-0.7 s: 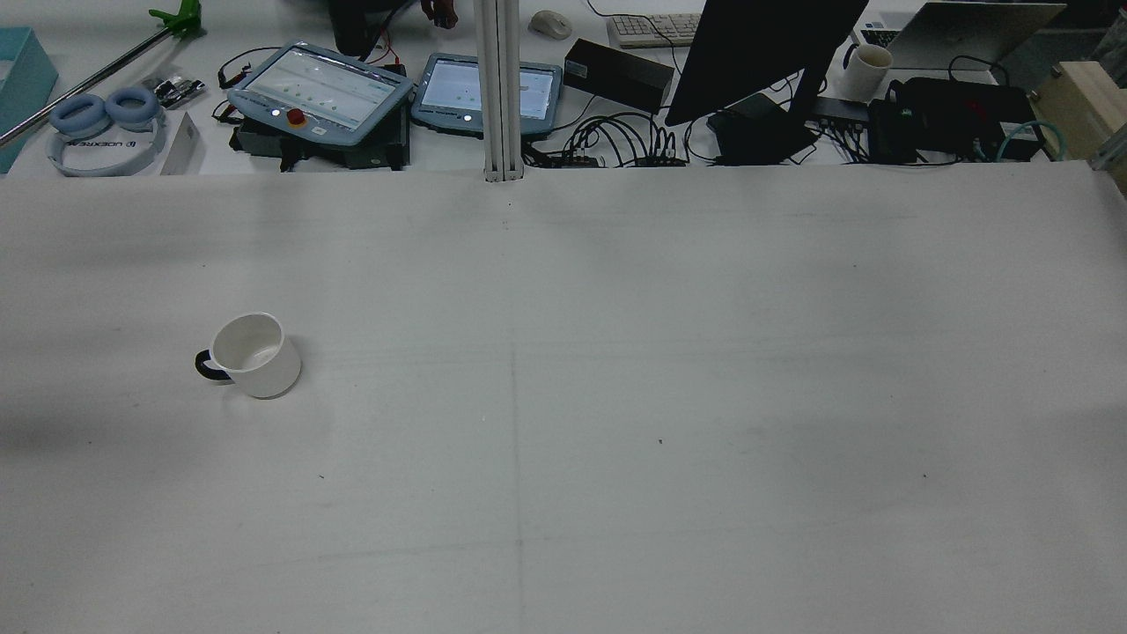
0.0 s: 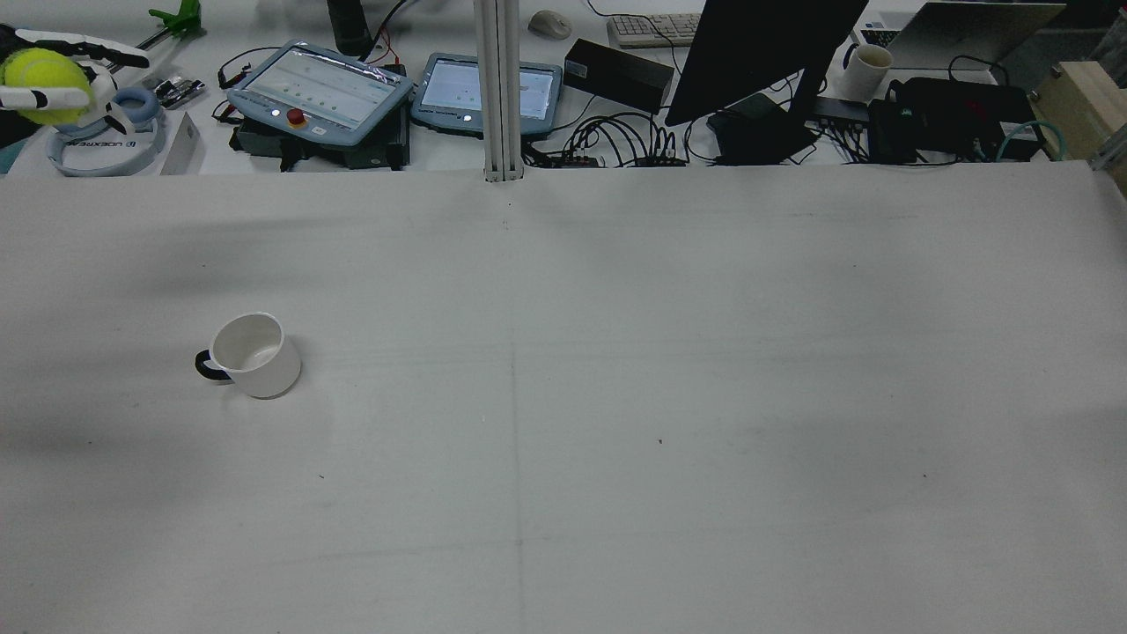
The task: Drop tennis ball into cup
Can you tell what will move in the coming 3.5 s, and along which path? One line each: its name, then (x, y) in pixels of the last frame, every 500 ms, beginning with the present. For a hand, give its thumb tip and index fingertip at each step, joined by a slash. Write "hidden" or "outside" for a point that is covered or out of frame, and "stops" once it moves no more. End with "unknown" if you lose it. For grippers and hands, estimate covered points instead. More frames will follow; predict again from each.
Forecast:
yellow tennis ball: (46, 86) (86, 147) (126, 208) (156, 246) (199, 285) (259, 353) stops
black and white robot hand: (90, 99)/(150, 63) (123, 158)/(189, 123) (156, 217)/(229, 183) (175, 242)/(247, 202) (172, 232)/(243, 183) (157, 216)/(235, 157) (148, 192)/(224, 122) outside

